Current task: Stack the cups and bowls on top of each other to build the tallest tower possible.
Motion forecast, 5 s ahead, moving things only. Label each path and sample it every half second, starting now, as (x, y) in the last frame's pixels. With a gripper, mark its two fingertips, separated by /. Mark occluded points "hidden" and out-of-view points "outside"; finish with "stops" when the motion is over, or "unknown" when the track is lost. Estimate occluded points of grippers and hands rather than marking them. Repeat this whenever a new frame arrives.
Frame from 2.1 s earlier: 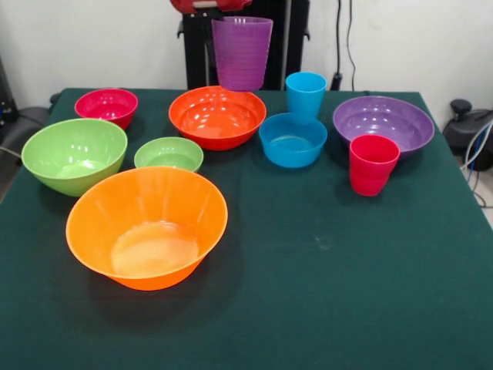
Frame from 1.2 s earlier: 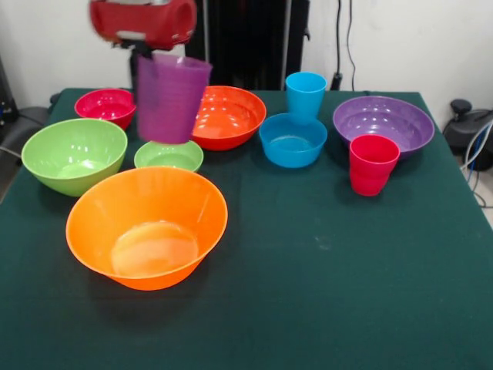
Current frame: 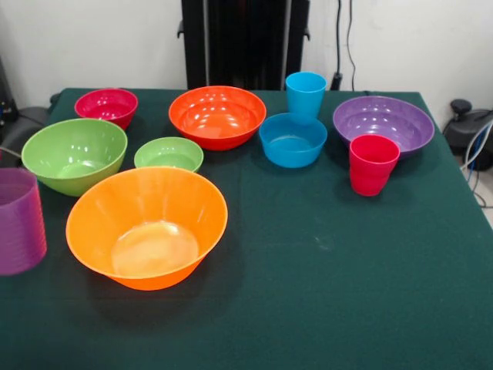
purple translucent cup: (8, 220) (28, 207) (30, 174) (29, 164) (72, 184) (118, 197) (132, 210) (139, 226) (149, 227) (164, 212) (173, 199)
gripper: outside (27, 219)/(27, 219) (23, 182)/(23, 182) (12, 172)/(12, 172) (61, 200)/(61, 200) (105, 208)/(105, 208) (116, 217)/(116, 217) (123, 235)/(123, 235) (136, 236)/(136, 236) (152, 217)/(152, 217) (159, 207)/(159, 207)

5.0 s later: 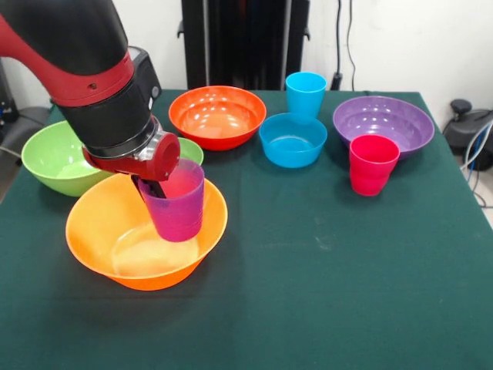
purple translucent cup: (173, 199) (158, 198) (139, 201) (124, 211) (124, 234) (128, 241) (133, 240) (148, 232) (154, 225) (150, 220) (151, 217)
gripper: (159, 207)/(159, 207) (148, 205)/(148, 205) (125, 202)/(125, 202) (114, 213)/(114, 213) (114, 241)/(114, 241) (117, 249)/(117, 249) (122, 248)/(122, 248) (136, 240)/(136, 240) (141, 233)/(141, 233) (136, 226)/(136, 226) (138, 220)/(138, 220)

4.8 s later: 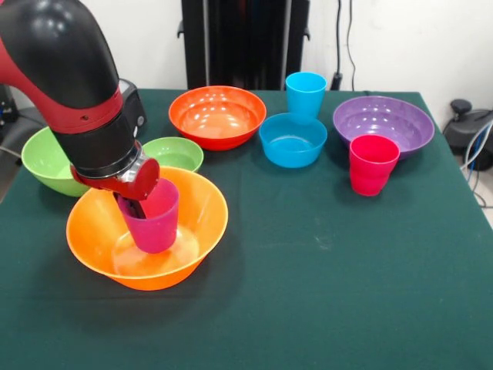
purple translucent cup: (150, 214) (151, 222) stops
gripper: (138, 221)/(138, 221) (141, 222)/(137, 220) (147, 239)/(123, 231) (146, 232)/(122, 225) (141, 162)/(115, 155) (127, 119)/(99, 113) (184, 116)/(154, 111) (300, 118)/(268, 112) (344, 126)/(315, 120) (281, 132)/(258, 125) (217, 126)/(198, 119)

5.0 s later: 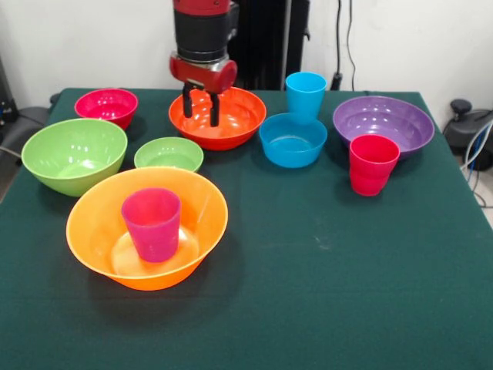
gripper: (216, 126)/(197, 119) (216, 130)/(198, 123) (224, 136)/(205, 130) (201, 129)/(181, 123) (176, 131)/(157, 123) (188, 156)/(168, 150) (197, 161)/(177, 155) (200, 163)/(180, 157) (176, 150)/(155, 144) (169, 145)/(146, 139) (186, 150)/(163, 145)

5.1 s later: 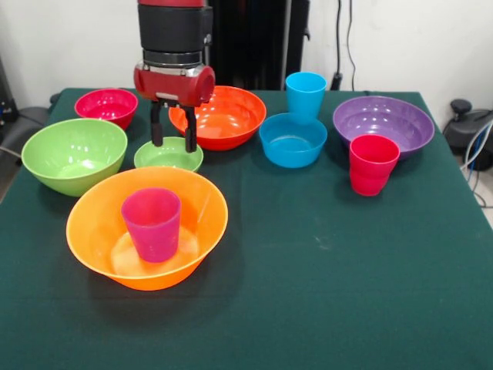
small green bowl: (169, 160) (169, 160) (169, 160) (163, 155) (159, 156) (154, 155) (144, 151) (141, 149) (149, 154) stops
large green bowl: (75, 156) (75, 156) (75, 156) (75, 156) (75, 156) (70, 155) (60, 152) (57, 151) stops
gripper: (188, 151)/(164, 146) (205, 155)/(181, 150) (225, 162)/(201, 158) (224, 170)/(201, 165) (203, 168)/(181, 161) (192, 168)/(171, 161) (176, 162)/(176, 162) (170, 160)/(170, 160) (164, 153)/(164, 153) (144, 116)/(144, 116) (135, 101)/(135, 101)

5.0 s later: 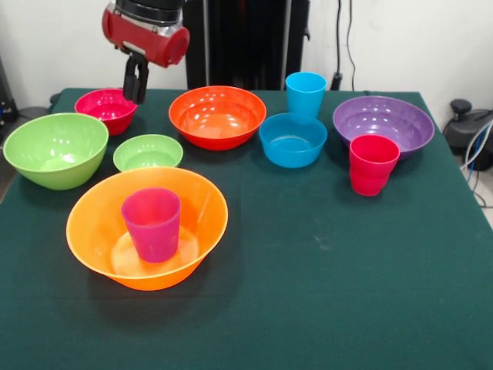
purple translucent cup: (152, 224) (152, 224) (152, 224) (152, 224) (152, 224) (152, 224) (152, 224) (152, 224) (150, 228) (149, 233) (149, 234)
large orange bowl: (147, 227) (147, 227) (147, 227) (147, 227) (147, 227) (147, 227) (147, 227) (147, 227) (145, 232) (143, 237) (143, 237)
gripper: (136, 102)/(136, 102) (147, 106)/(123, 94) (140, 110)/(119, 99) (160, 129)/(138, 119) (197, 142)/(175, 133) (228, 152)/(204, 144) (208, 154)/(186, 144) (179, 150)/(158, 138) (173, 170)/(152, 160) (171, 186)/(150, 177) (184, 186)/(162, 177)

